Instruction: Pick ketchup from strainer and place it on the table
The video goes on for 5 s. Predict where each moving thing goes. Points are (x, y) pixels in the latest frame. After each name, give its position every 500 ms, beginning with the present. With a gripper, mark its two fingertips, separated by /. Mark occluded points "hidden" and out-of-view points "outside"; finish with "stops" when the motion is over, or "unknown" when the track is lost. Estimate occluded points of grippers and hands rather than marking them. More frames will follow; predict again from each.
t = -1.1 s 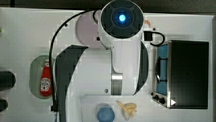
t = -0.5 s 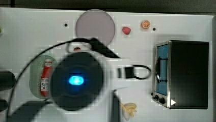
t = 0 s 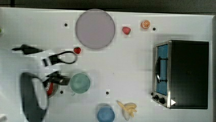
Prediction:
red ketchup bottle: (47, 78) (47, 78) (47, 78) (47, 78) (47, 77) (45, 76) (35, 74) (25, 72) hidden hidden hidden
gripper: (63, 80)/(43, 73) (36, 88)/(17, 87) (39, 83)/(21, 82) (51, 89)/(36, 87) (53, 85)/(39, 84) (51, 84)/(40, 82) (47, 86)/(37, 84) (27, 86)/(15, 82) (35, 63)/(22, 58) (91, 45)/(79, 38) (129, 49)/(119, 42)

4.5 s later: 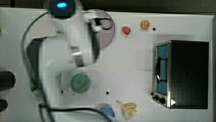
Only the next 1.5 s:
gripper: (88, 45)/(77, 38) (129, 48)/(118, 42) (125, 58)/(115, 53) (117, 66)/(108, 62)

